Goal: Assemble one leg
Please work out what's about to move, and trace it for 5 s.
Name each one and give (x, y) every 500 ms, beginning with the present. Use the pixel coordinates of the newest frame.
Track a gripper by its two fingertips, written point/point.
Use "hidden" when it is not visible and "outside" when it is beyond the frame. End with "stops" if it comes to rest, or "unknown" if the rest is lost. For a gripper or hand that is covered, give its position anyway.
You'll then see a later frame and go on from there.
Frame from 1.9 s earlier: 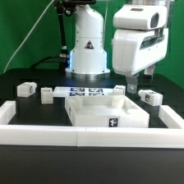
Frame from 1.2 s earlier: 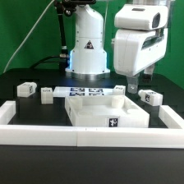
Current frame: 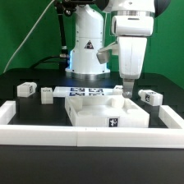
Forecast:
white square tabletop: (105, 113) (105, 113) (105, 113) (105, 113) (105, 113) (105, 113) (103, 112) (110, 114) (128, 118) (134, 119) (133, 120)
gripper: (127, 97)/(126, 91) (120, 96)/(115, 90) (118, 96)/(114, 91) (106, 97)/(102, 91) (105, 107)/(101, 100) (105, 107)/(103, 103) (104, 106)/(104, 105) (110, 107)/(110, 106) (128, 110)/(127, 110) (134, 111)/(133, 111) (136, 115)/(131, 107)

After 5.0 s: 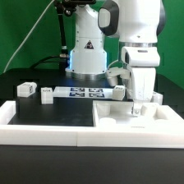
gripper: (136, 115)/(131, 107) (136, 115)/(131, 107) (142, 90)/(139, 86) (138, 91)/(141, 87) (145, 92)/(160, 89) (147, 93)/(168, 90) (146, 94)/(168, 92) (146, 93)/(167, 91) (145, 97)/(166, 95) (143, 101)/(164, 99) (149, 101)/(159, 100)

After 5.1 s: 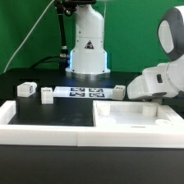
white table leg with tags: (152, 97) (151, 92) (144, 72) (147, 73) (150, 73) (152, 75) (154, 76) (161, 81) (167, 99) (168, 102) (168, 105)
gripper: (150, 101)/(159, 100) (149, 95)/(158, 94) (140, 75)/(151, 74) (143, 78)/(154, 77) (146, 71)/(157, 71) (147, 74)/(159, 73) (149, 69)/(162, 69) (155, 73)/(169, 72) (162, 91)/(176, 90) (163, 93)/(176, 92) (162, 98)/(176, 97)

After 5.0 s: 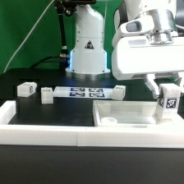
gripper: (162, 98)/(176, 97) (154, 100)/(182, 98) (154, 96)/(182, 94) (153, 93)/(182, 91) (150, 95)/(180, 91) (155, 94)/(180, 91) (160, 93)/(174, 92) (160, 92)/(176, 93) (163, 92)/(176, 94) (161, 92)/(178, 95) (154, 93)/outside

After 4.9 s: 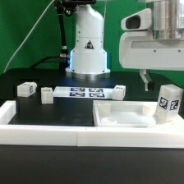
gripper: (154, 92)/outside (156, 98)/outside (156, 101)/(182, 96) (164, 100)/(176, 98) (161, 99)/(176, 99) (160, 99)/(175, 100) (160, 98)/(173, 101) (154, 97)/(179, 102) (152, 99)/outside (154, 103)/outside (161, 103)/(180, 101)

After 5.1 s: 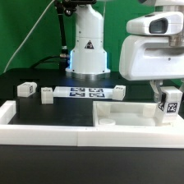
gripper: (161, 103)/(180, 101) (163, 102)/(179, 103) (160, 102)/(176, 104) (163, 101)/(172, 104) (165, 101)/(173, 105) (156, 99)/(182, 107) (153, 100)/outside (155, 99)/outside (157, 101)/(178, 101) (160, 102)/(175, 103) (160, 102)/(175, 104)

